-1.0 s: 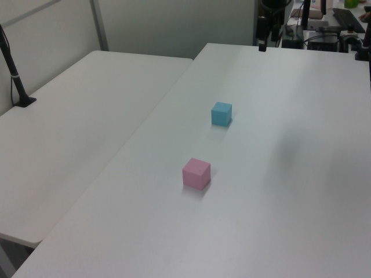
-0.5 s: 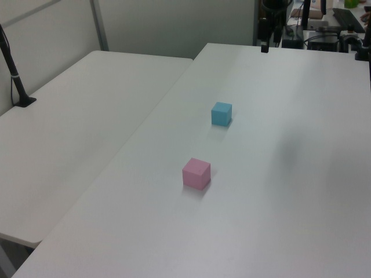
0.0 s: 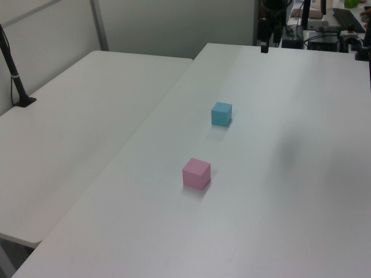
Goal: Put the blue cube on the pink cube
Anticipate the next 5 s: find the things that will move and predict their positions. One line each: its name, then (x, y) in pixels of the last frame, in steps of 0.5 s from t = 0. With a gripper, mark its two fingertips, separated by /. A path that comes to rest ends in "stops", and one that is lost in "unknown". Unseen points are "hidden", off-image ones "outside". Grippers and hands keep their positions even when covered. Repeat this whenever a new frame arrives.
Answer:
blue cube: (221, 114) (221, 114) (221, 114) (221, 114) (217, 115) (215, 115) (215, 115) (213, 117) (202, 120) (194, 131) (194, 149)
gripper: (277, 43)/(265, 52) (258, 57)/(247, 67) (240, 87)/(231, 98) (230, 105)/(222, 118) (225, 109)/(220, 118) (226, 103)/(217, 117) (227, 103)/(218, 117) (222, 113)/(215, 122) (210, 119)/(204, 129) (203, 127)/(196, 137) (202, 145)/(196, 158)

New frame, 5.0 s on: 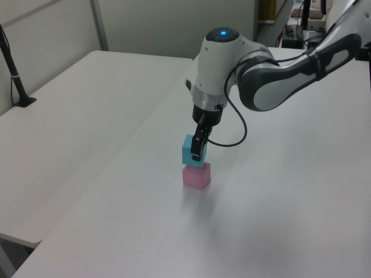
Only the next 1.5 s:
gripper: (202, 146)/(196, 159) (204, 144)/(195, 163) (225, 95)/(218, 114) (265, 41)/(260, 53)

